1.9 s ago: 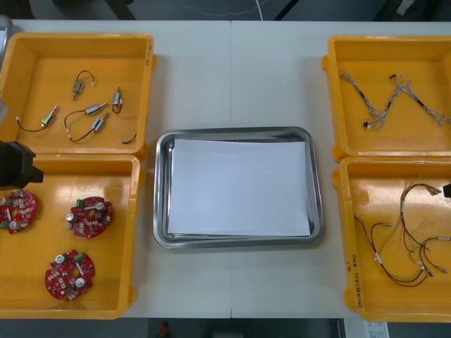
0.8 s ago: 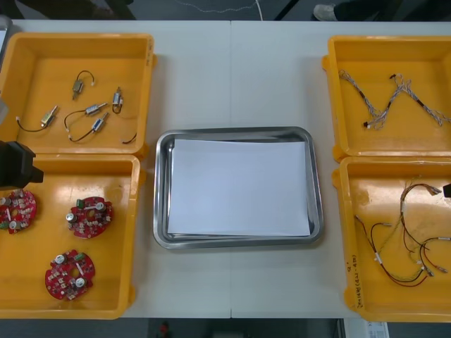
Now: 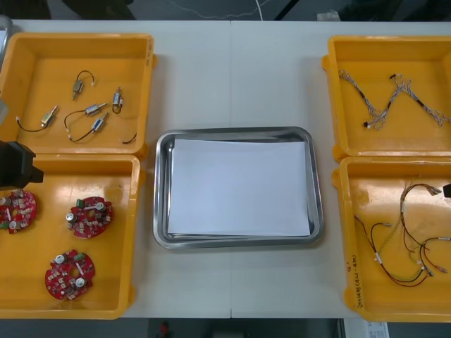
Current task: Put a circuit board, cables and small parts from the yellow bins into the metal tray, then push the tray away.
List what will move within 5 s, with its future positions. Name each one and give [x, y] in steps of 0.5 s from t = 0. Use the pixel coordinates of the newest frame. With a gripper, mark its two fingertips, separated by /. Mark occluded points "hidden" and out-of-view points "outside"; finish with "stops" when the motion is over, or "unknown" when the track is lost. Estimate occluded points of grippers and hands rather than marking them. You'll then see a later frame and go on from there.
left gripper: [35, 156]/[43, 177] [35, 156]/[43, 177] [35, 156]/[43, 177] [35, 156]/[43, 177] [35, 158]/[43, 179] [36, 164]/[43, 185] [36, 172]/[44, 194] [27, 190]/[37, 208] [18, 207]/[30, 222] [8, 212]/[23, 228] [6, 214]/[21, 231]
right gripper: [443, 189]/[450, 173] [443, 189]/[450, 173] [443, 189]/[450, 173] [444, 188]/[450, 173] [445, 184]/[450, 170] outside outside outside [443, 215]/[450, 236] [427, 223]/[443, 244] [422, 227]/[438, 250]

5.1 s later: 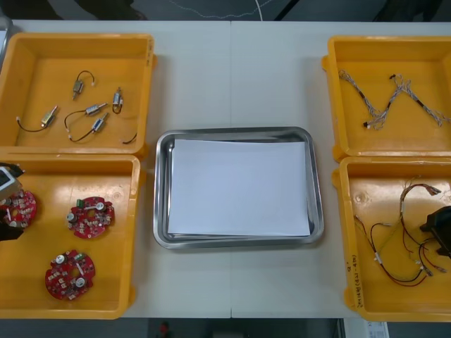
red round circuit board: [15, 211] [15, 211] [15, 211] [15, 211] [15, 211] [15, 211] [17, 211] [10, 206] [15, 198] [51, 191] [95, 184]
red, black and yellow cable: [438, 250] [438, 250] [440, 250] [449, 250] [450, 233] [449, 202] [445, 142] [438, 151] [427, 168] stops
left gripper: [6, 214]/[21, 231] [8, 223]/[23, 241] [8, 217]/[24, 233] [13, 215]/[29, 232] [13, 217]/[28, 233] [14, 218]/[26, 231] [16, 220]/[23, 228] [7, 217]/[13, 223] [9, 209]/[15, 215] [44, 203]/[50, 209] [86, 197]/[92, 203]
right gripper: [421, 228]/[438, 251] [426, 235]/[435, 247] [428, 237]/[433, 242] outside outside outside outside [445, 176]/[450, 183] [432, 184]/[437, 191] stops

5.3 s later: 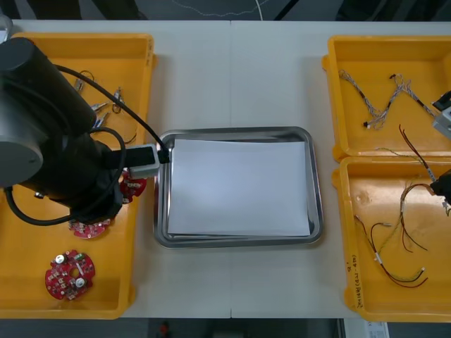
red round circuit board: [121, 180] [147, 189] [173, 197] [190, 204] [191, 208] stops
red, black and yellow cable: [426, 170] [426, 170] [426, 170] [426, 170] [426, 170] [426, 170] [419, 170] [403, 171] [351, 176] [307, 180] [279, 188]
left gripper: [111, 194]/[117, 199] [138, 200]/[144, 206] [166, 207]/[171, 212] [183, 212]/[188, 218] [183, 214]/[190, 221] [181, 212]/[192, 225] [176, 200]/[188, 213] [169, 180]/[181, 194] [144, 130]/[156, 143] [101, 112]/[114, 126] [67, 109]/[79, 123]
right gripper: [431, 184]/[436, 192] [431, 184]/[436, 192] [431, 184]/[436, 192] [431, 184]/[436, 192] [431, 184]/[436, 192] [432, 184]/[437, 192] [425, 184]/[429, 192] [408, 184]/[413, 191] [358, 183]/[363, 190] [320, 184]/[323, 190] [294, 191]/[296, 197]

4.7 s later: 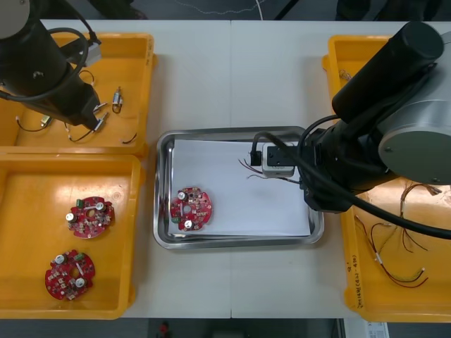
red, black and yellow cable: [290, 181] [272, 193] [264, 200] [262, 200] [259, 198] stops
left gripper: [85, 111]/[97, 125] [55, 107]/[67, 122] [44, 103]/[56, 117] [37, 99]/[49, 113] [36, 97]/[48, 110] [43, 100]/[55, 114] [46, 112]/[57, 125] [46, 115]/[58, 127] [46, 114]/[57, 125] [45, 115]/[54, 123] [44, 115]/[52, 121]
right gripper: [306, 182]/[309, 189] [287, 196]/[288, 203] [278, 205]/[280, 211] [277, 206]/[279, 212] [274, 204]/[276, 210] [277, 204]/[279, 211] [275, 200]/[276, 215] [278, 189]/[279, 210] [300, 161]/[301, 183] [333, 122]/[336, 143] [377, 98]/[387, 115]

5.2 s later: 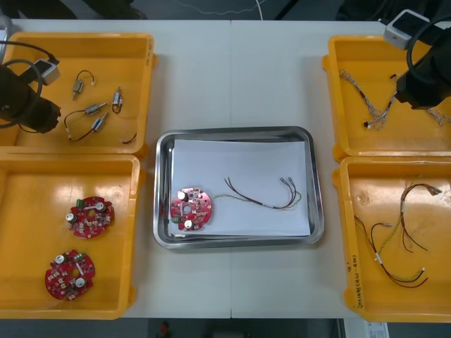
small metal solenoid with black wire: [42, 119] [50, 112] [64, 111] [120, 126] [169, 140] [180, 161] [182, 171] stops
left gripper: [44, 115]/[52, 121] [53, 108]/[60, 114] [68, 107]/[75, 113] [123, 123]/[132, 128] [172, 137]/[180, 142] [181, 157]/[189, 163] [183, 167]/[190, 173] [180, 164]/[192, 173] [171, 142]/[186, 152] [153, 116]/[166, 127] [116, 89]/[129, 100]
right gripper: [397, 93]/[412, 107] outside outside outside [448, 72]/[450, 86] [442, 93]/[450, 76] [432, 103]/[441, 86] [426, 104]/[436, 89] [424, 108]/[435, 95] [425, 110]/[435, 99] [421, 112]/[430, 103]

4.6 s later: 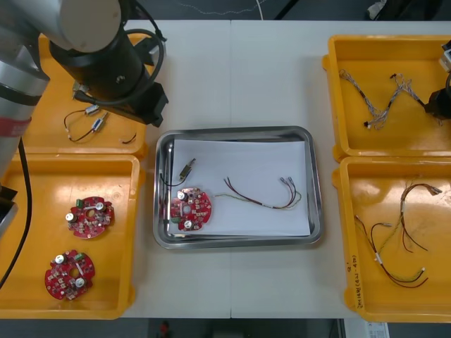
white twisted wire harness: [421, 101] [421, 101] [426, 96] [430, 91] [437, 80] [443, 73] [434, 73] [409, 65] [347, 79] [290, 123] [266, 145]
left gripper: [149, 111]/[162, 122] [108, 84]/[121, 95] [94, 81]/[106, 92] [80, 78]/[91, 89] [74, 76]/[84, 87] [83, 76]/[89, 89] [89, 78]/[93, 92] [88, 79]/[91, 94] [87, 81]/[90, 96] stops
right gripper: [426, 111]/[435, 99] [420, 112]/[428, 104] [428, 104]/[434, 97] [435, 96]/[439, 91] [440, 92]/[443, 87] outside outside [419, 66]/[422, 61] [357, 79]/[359, 73] [295, 123]/[297, 117] [268, 147]/[269, 141]

